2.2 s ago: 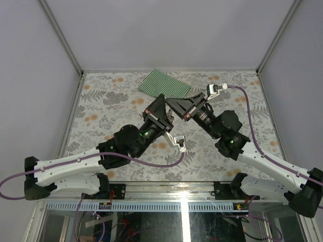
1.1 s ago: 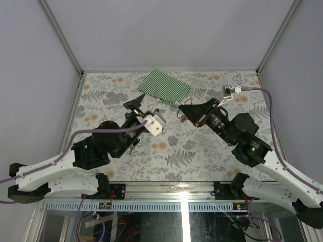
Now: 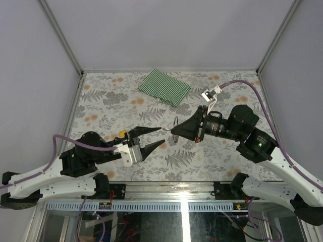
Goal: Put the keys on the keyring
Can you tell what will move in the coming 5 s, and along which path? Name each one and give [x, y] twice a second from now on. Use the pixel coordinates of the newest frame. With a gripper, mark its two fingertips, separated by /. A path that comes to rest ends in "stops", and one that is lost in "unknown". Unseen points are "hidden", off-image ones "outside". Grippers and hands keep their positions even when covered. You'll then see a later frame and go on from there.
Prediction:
large metal keyring with keys: [175, 129] [174, 131] [174, 133] [174, 133] [172, 136] [173, 132] [173, 131] [178, 134] [177, 134] [176, 134] [175, 133]
robot's left gripper: [163, 130]/[166, 142] [164, 132]/[166, 140] [167, 133]/[168, 137] [167, 132]/[169, 137] [169, 135]/[169, 136] [168, 132]/[169, 133] [168, 128]/[169, 128] stops
robot's right gripper: [172, 130]/[172, 130] [171, 134]/[171, 134] [172, 134]/[172, 134] [172, 135]/[172, 135] [172, 134]/[173, 133] [178, 131]/[180, 126] [193, 126]/[198, 115] [185, 129]/[189, 116] [180, 131]/[182, 118] [171, 136]/[172, 124] [172, 128]/[173, 120]

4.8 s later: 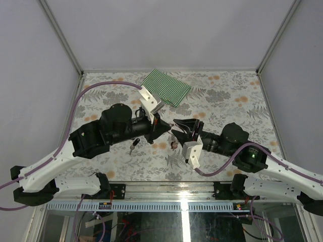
robot's left gripper: [171, 127]/[171, 128] [171, 127]/[172, 127] [171, 126]/[172, 127] [172, 126]/[172, 126] [172, 126]/[173, 128] [156, 118]/[164, 127] [163, 120]/[171, 128] [168, 118]/[175, 125] [171, 120]/[175, 123] [174, 123]/[174, 123] [173, 122]/[174, 123]
robot's right gripper: [172, 130]/[173, 121] [171, 126]/[172, 120] [171, 125]/[171, 122] [172, 125]/[172, 122] [172, 125]/[172, 124] [175, 123]/[175, 122] stops

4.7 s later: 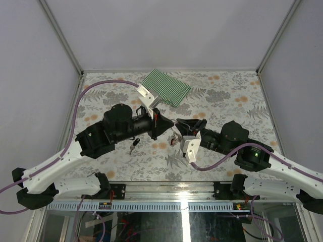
robot's left gripper: [174, 123]/[174, 123] [173, 122]/[174, 123] [173, 122]/[174, 123] [173, 122]/[174, 123] [173, 122]/[174, 123] [165, 115]/[173, 124] [149, 118]/[160, 124] [141, 138]/[159, 139] [136, 144]/[155, 144] [130, 142]/[143, 140] [130, 146]/[136, 144]
robot's right gripper: [176, 124]/[177, 120] [175, 124]/[177, 119] [175, 124]/[176, 119] [175, 123]/[176, 120] [175, 121]/[175, 121] [176, 121]/[176, 121] [177, 120]/[177, 120] [179, 121]/[179, 121] [183, 124]/[183, 124] [183, 127]/[183, 127] [181, 128]/[181, 128]

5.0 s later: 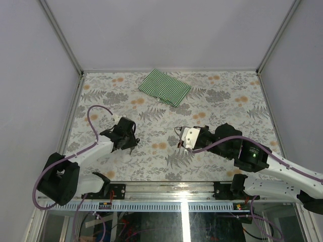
large metal keyring with keys: [181, 134] [180, 134] [180, 134] [180, 133] [180, 130] [180, 125] [182, 125] [182, 126] [181, 127] stops
key with black tag: [134, 146] [134, 146] [134, 146] hidden [152, 126] [165, 128] [170, 123] [170, 121] stops
robot's left gripper: [131, 145]/[136, 143] [131, 144]/[134, 143] [132, 144]/[133, 144] [138, 136]/[139, 136] [151, 122]/[152, 122] [167, 124]/[167, 125] [171, 117]/[171, 118] [170, 117]/[170, 117] [169, 115]/[170, 115] [170, 116]/[171, 116] [172, 116]/[172, 117]
robot's right gripper: [181, 128]/[181, 128] [180, 129]/[180, 129] [180, 129]/[180, 129] [180, 127]/[180, 127] [180, 123]/[180, 123] [178, 116]/[178, 116] [179, 115]/[179, 115] [179, 113]/[179, 113] [177, 115]/[177, 115] [175, 116]/[175, 116] [174, 116]/[174, 116]

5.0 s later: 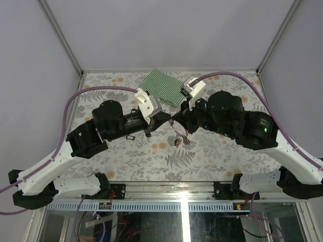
key with black tag: [171, 121] [171, 121] [170, 122] [165, 122] [168, 124] [171, 126] [173, 128] [175, 130] [175, 130] [178, 133] [179, 133]
robot's left gripper: [172, 116]/[172, 117] [171, 116]/[172, 117] [171, 117]/[171, 118] [168, 114]/[169, 114] [168, 113]/[168, 114] [175, 122]/[175, 123] [176, 125]/[176, 126] [174, 124]/[175, 125] [175, 124]/[176, 125] [178, 126]/[178, 127] [178, 127]/[179, 128]
robot's right gripper: [174, 116]/[174, 116] [174, 116]/[174, 116] [173, 117]/[173, 117] [170, 121]/[170, 121] [177, 117]/[177, 117] [181, 119]/[181, 119] [180, 119]/[180, 119] [177, 124]/[177, 124] [177, 124]/[177, 124] [177, 123]/[177, 123] [179, 122]/[179, 122]

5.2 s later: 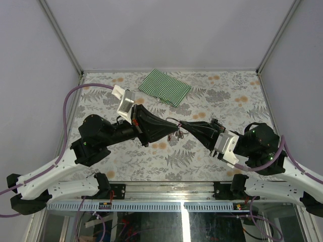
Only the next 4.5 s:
large metal keyring with keys: [176, 128] [177, 126] [177, 123] [177, 115] [181, 116] [181, 126] [182, 128] [182, 133] [178, 140] [176, 144]
key with black tag: [179, 132] [179, 131] [180, 130] [180, 128] [181, 126] [180, 128] [178, 128] [176, 130] [175, 132] [174, 135]
robot's left gripper: [178, 127]/[179, 128] [179, 127]/[179, 127] [180, 125]/[180, 126] [181, 123]/[181, 124] [182, 121]/[182, 121] [182, 122]/[182, 122] [181, 122]/[181, 122] [180, 122]/[180, 122] [181, 125]/[181, 125] [179, 128]/[179, 129]
robot's right gripper: [180, 122]/[180, 122] [180, 121]/[180, 121] [180, 119]/[180, 119] [180, 117]/[180, 117] [180, 117]/[181, 115] [180, 121]/[183, 113] [186, 127]/[190, 117] [185, 132]/[189, 122] [183, 138]/[186, 123] [179, 136]/[179, 135]

